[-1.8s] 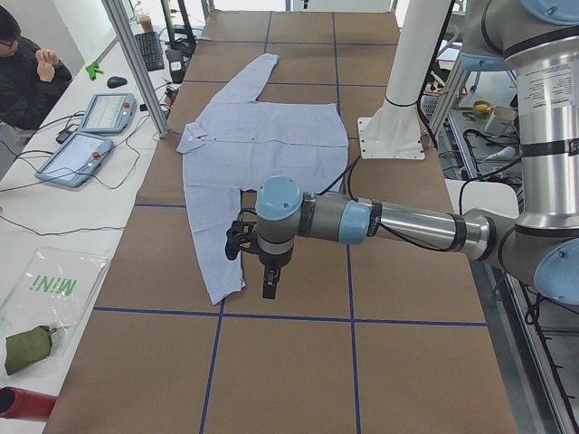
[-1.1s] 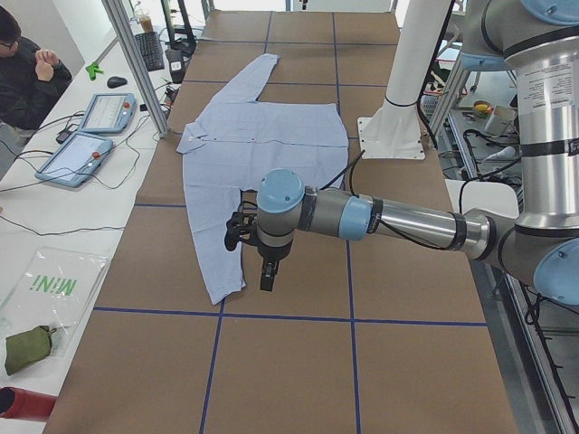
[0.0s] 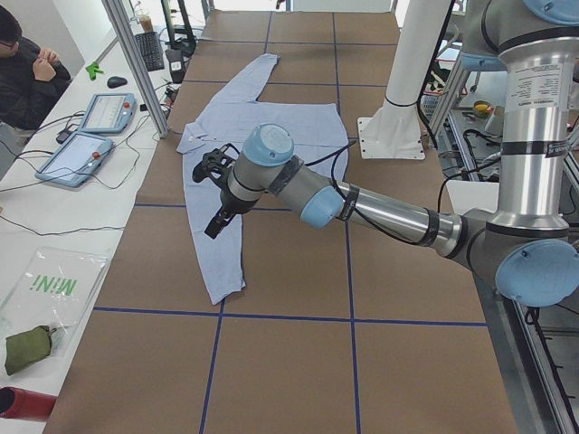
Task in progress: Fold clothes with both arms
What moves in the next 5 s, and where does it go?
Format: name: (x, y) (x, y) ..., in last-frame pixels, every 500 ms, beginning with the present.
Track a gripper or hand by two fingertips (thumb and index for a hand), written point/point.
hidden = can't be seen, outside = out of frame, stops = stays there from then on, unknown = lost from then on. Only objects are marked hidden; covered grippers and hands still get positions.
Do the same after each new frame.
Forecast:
robot's right gripper: (278, 11)/(271, 3) (266, 36)/(264, 27) (269, 47)/(268, 40) (273, 53)/(273, 47) (277, 58)/(277, 52) (278, 60)/(277, 55) (277, 58)/(277, 58) (271, 54)/(271, 54) (253, 61)/(253, 61) (239, 83)/(239, 82) (235, 111)/(235, 111)

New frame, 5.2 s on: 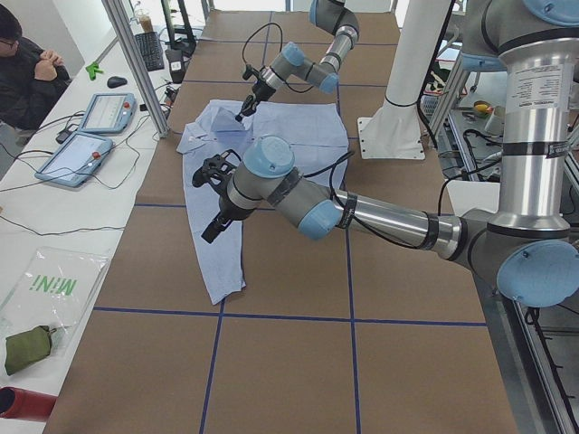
robot's left gripper: (209, 238)/(231, 215) (209, 239)/(231, 216) (208, 243)/(230, 219) (201, 260)/(224, 238) (203, 277)/(224, 252) (206, 287)/(220, 260) (217, 290)/(227, 263) (222, 295)/(231, 269) (227, 296)/(235, 270) stops
robot's right gripper: (238, 121)/(238, 121) (243, 132)/(243, 128) (240, 128)/(243, 115) (233, 109)/(235, 96) (231, 96)/(233, 86) (243, 53)/(241, 43) (249, 32)/(246, 23) stops

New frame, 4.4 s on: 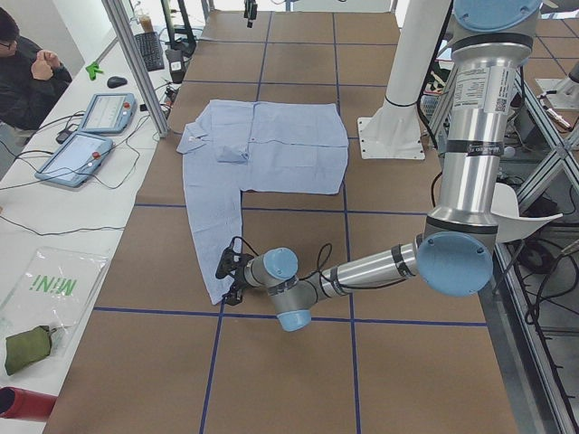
light blue shirt: (253, 165) (253, 165) (253, 165) (253, 165) (254, 163) (255, 160) (256, 158) (259, 154) (263, 150) stops
robot's left gripper: (226, 295)/(234, 270) (227, 294)/(235, 269) (229, 294)/(237, 269) (230, 293)/(237, 272) (232, 289)/(236, 278) (235, 275)/(235, 275) (235, 241)/(235, 241) (213, 177)/(213, 177) (219, 114)/(219, 114) (238, 96)/(238, 96) (253, 96)/(253, 95)

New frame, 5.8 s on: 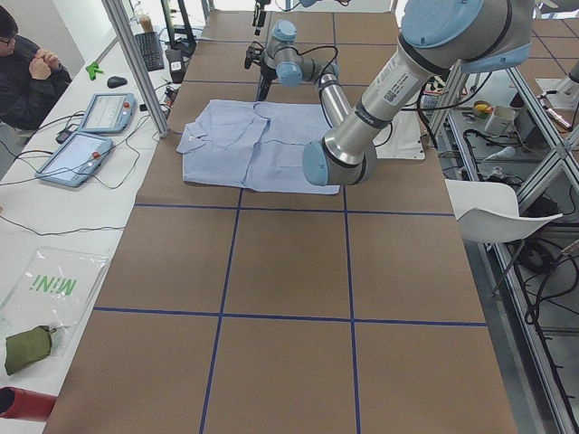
robot's left gripper: (263, 102)/(268, 86) (284, 115)/(291, 97) (305, 136)/(311, 116) (331, 159)/(331, 139) (335, 176)/(334, 157) (333, 185)/(332, 167) (331, 191)/(330, 174) (331, 193)/(330, 178) (332, 195)/(331, 180) (332, 194)/(331, 185) (331, 191)/(331, 187)
robot's right gripper: (260, 40)/(258, 32) (290, 59)/(289, 51) (320, 70)/(320, 61) (325, 73)/(324, 64) stops

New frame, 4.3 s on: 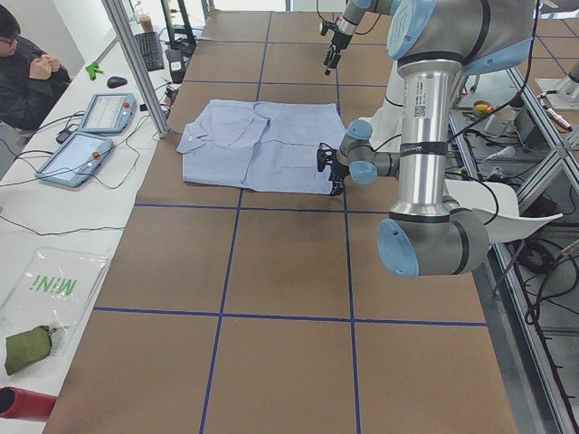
hand on the right: (42, 58)/(49, 61) (43, 57)/(49, 61) (43, 57)/(49, 61) (43, 56)/(50, 61) (43, 56)/(49, 61) (42, 56)/(48, 61) (42, 57)/(49, 61) (48, 56)/(55, 56) (56, 53)/(63, 50) (62, 52)/(70, 46) (61, 53)/(69, 49)
robot's left gripper: (332, 195)/(331, 182) (331, 193)/(331, 186) (331, 188)/(331, 188) (330, 184)/(330, 184) (330, 182)/(330, 182) (330, 181)/(330, 180) (330, 180)/(330, 180) (330, 180)/(330, 179) (330, 179)/(330, 179) (330, 177)/(330, 177) (333, 163)/(333, 163)
robot's right gripper: (327, 75)/(325, 66) (326, 76)/(325, 66) (326, 76)/(325, 66) (328, 79)/(327, 70) (333, 94)/(332, 85) (334, 102)/(334, 98) (334, 105)/(334, 101) (332, 107)/(332, 102) (331, 107)/(331, 104) (331, 107)/(331, 107) (330, 96)/(330, 96)

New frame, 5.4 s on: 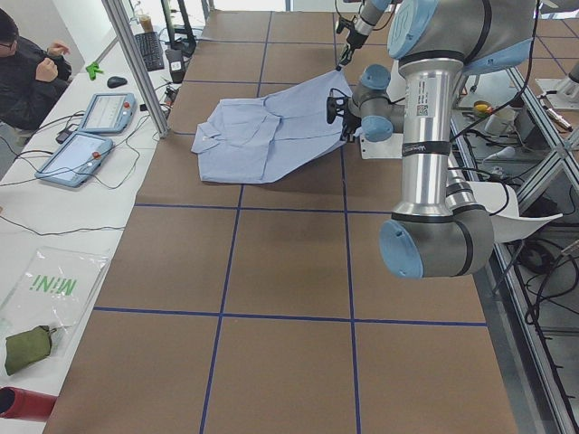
light blue shirt: (272, 132) (271, 132) (269, 133) (264, 132) (259, 133) (254, 136) (252, 137) (250, 138) stops
hand on the right: (61, 53)/(69, 51) (49, 54)/(57, 55) (39, 54)/(45, 59) (39, 54)/(45, 59) (40, 54)/(46, 59) (42, 54)/(49, 58) (47, 53)/(54, 56) (50, 52)/(57, 53) (43, 52)/(51, 54) stops
robot's left gripper: (342, 140)/(342, 139) (333, 121)/(333, 121) (296, 125)/(296, 125) (271, 126)/(271, 126) (245, 132)/(245, 132) (221, 143)/(221, 143) (214, 159)/(214, 159) (211, 158)/(211, 158) (207, 157)/(207, 157) (207, 162)/(207, 162) (206, 162)/(207, 159)
robot's right gripper: (337, 71)/(337, 71) (336, 56)/(336, 56) (316, 55)/(316, 55) (289, 58)/(289, 58) (262, 65)/(262, 65) (246, 77)/(246, 77) (242, 88)/(242, 88) (236, 82)/(236, 82) stops

